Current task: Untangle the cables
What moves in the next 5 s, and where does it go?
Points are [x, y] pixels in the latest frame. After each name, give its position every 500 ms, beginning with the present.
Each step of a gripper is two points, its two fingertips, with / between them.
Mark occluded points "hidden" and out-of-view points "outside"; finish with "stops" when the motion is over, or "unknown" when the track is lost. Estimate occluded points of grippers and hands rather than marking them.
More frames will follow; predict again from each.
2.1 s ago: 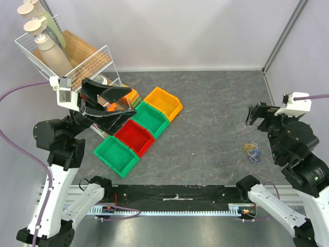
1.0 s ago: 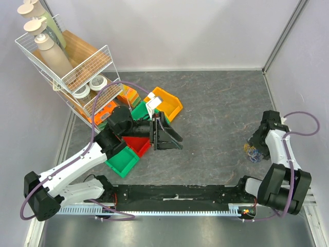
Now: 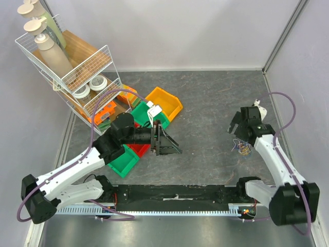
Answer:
purple cable: [241, 146] [209, 149] [178, 168] [178, 168] [177, 157] [175, 147] [171, 136] [154, 130] [152, 146] [164, 142] [155, 142]
white cable: [242, 147] [210, 149] [177, 170] [178, 170] [183, 163] [187, 157] [196, 150] [224, 146] [232, 144] stops
yellow cable: [245, 149] [215, 150] [180, 169] [181, 169] [185, 164] [190, 159] [198, 154] [227, 148] [234, 147] hidden [236, 146]
blue cable: [243, 149] [210, 150] [180, 168] [181, 168] [186, 163] [192, 159] [200, 154] [222, 147] [233, 144] hidden [234, 143]
robot's left gripper: [179, 146]/[182, 151] [176, 148]/[180, 153] [173, 152]/[179, 154] [173, 158]/[179, 159] [177, 164]/[179, 165] [181, 153]/[181, 153] [158, 118]/[158, 118] [150, 119]/[150, 119] [142, 119]/[142, 119] [151, 123]/[151, 123] [150, 124]/[150, 124]
robot's right gripper: [232, 132]/[247, 140] [209, 145]/[209, 145] [182, 163]/[190, 160] [185, 168]/[190, 166] [182, 170]/[186, 168] [185, 167]/[185, 167] [213, 148]/[213, 148] [237, 146]/[237, 146] [217, 134]/[229, 137] [181, 153]/[186, 145] [160, 163]/[164, 153]

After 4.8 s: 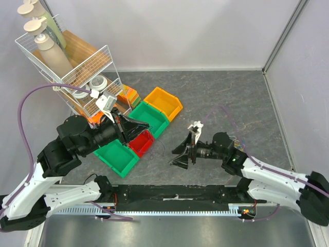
purple cable: [154, 144] [156, 140] [149, 138] [178, 168] [180, 158] [181, 155] [181, 152] [182, 149] [183, 150] [184, 152] [182, 152]
robot's left gripper: [150, 124]/[150, 124] [149, 124]/[149, 124] [125, 121]/[125, 121] [124, 119]/[124, 119] [160, 141]/[167, 151] [175, 138]/[179, 153] [185, 147]/[185, 164] [187, 149]/[189, 162] [177, 144]/[184, 161] [181, 142]/[188, 154] [186, 143]/[186, 143]
robot's right gripper: [169, 162]/[172, 153] [160, 156]/[161, 155] [178, 153]/[178, 153] [182, 159]/[182, 159] [180, 150]/[180, 150] [176, 145]/[176, 145] stops

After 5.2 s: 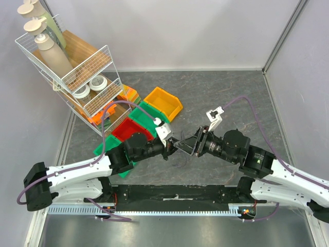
purple cable: [180, 152] hidden hidden [147, 105] hidden hidden hidden [138, 143] hidden hidden hidden
white cable: hidden hidden hidden hidden hidden hidden hidden hidden hidden [233, 143] [190, 159]
yellow cable: hidden hidden hidden hidden hidden hidden hidden [236, 146] [236, 146] [235, 147] [195, 160]
blue cable: hidden hidden hidden [234, 143] [234, 143] [234, 143] [234, 143] [234, 143] [234, 143] [231, 143] [195, 154]
robot's left gripper: [185, 143]/[185, 143] [162, 136]/[162, 136] [147, 98]/[147, 98] [141, 107]/[141, 107] [132, 118]/[132, 118] [134, 135]/[134, 135] [134, 135]/[137, 133] [131, 133]/[139, 129] [155, 144]/[163, 144] [156, 141]/[163, 144] [158, 143]/[164, 145]
robot's right gripper: [175, 143]/[178, 142] [201, 144]/[215, 144] [200, 149]/[215, 148] [200, 150]/[215, 149] [200, 151]/[215, 150] [199, 151]/[214, 151] [198, 153]/[214, 152] [198, 152]/[213, 152] [206, 146]/[221, 149] [240, 140]/[249, 148] [194, 153]/[194, 153]

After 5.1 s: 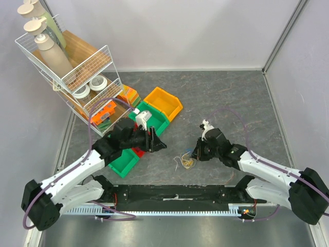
white cable: [183, 162] [183, 163] [183, 157] [177, 143] [161, 133] [161, 135] [158, 134] [155, 138] [156, 138] [158, 133] [154, 128]
blue cable: [189, 155] [188, 157] [191, 158] [193, 161] [185, 166] stops
robot's left gripper: [161, 145]/[166, 146] [174, 167]/[179, 169] [176, 166]/[176, 166] [163, 129]/[163, 129] [155, 124]/[155, 124] [157, 124]/[157, 124] [150, 123]/[150, 123] [150, 124]/[150, 124] [148, 123]/[148, 123] [142, 120]/[142, 120] [86, 111]/[86, 111]
robot's right gripper: [191, 156]/[191, 156] [189, 160]/[189, 160] [192, 160]/[192, 160] [205, 154]/[206, 155] [206, 144]/[214, 144] [171, 153]/[177, 144] [166, 152]/[173, 144] [165, 149]/[170, 143] [163, 152]/[167, 146] [171, 146]/[171, 146] [208, 144]/[208, 144]

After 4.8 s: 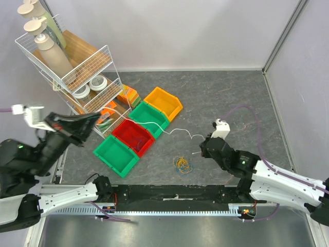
white cable: [156, 127] [150, 129] [147, 130] [145, 131] [159, 151] [161, 164] [166, 169] [173, 175] [169, 165] [147, 145] hidden
robot's left gripper: [102, 112]/[102, 112] [83, 113]/[83, 113] [82, 115]/[82, 115] [82, 115]/[82, 115] [152, 140]/[152, 140] [171, 150]/[171, 150] [171, 157]/[171, 157] [172, 164]/[172, 164] [169, 157]/[169, 157] [138, 133]/[138, 133] [113, 131]/[113, 131]
robot's right gripper: [201, 144]/[201, 144] [213, 146]/[213, 146] [212, 146]/[212, 146] [206, 148]/[206, 148] [169, 154]/[169, 154] [165, 163]/[165, 163] [168, 168]/[168, 168] [169, 169]/[169, 169] [169, 168]/[173, 162] [186, 156]/[200, 151] [189, 156]/[203, 152]

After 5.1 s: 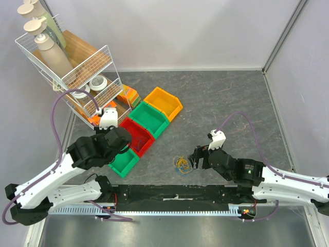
white cable: hidden [121, 154] [122, 157] [122, 157] [120, 157] [116, 156] [113, 155] stops
robot's left gripper: [109, 134]/[109, 134] [111, 146]/[111, 146] [111, 156]/[111, 156] [108, 160]/[116, 149] [121, 149]/[133, 141] [159, 165]/[167, 167] [166, 161]/[177, 164] [179, 152]/[184, 154] [179, 155]/[182, 156] [183, 157]/[184, 158] [182, 156]/[185, 158]
robot's right gripper: [189, 156]/[203, 152] [189, 157]/[203, 154] [186, 159]/[200, 156] [184, 160]/[197, 156] [185, 163]/[198, 160] [182, 169]/[190, 167] [185, 171]/[187, 171] [188, 170]/[188, 170] stops

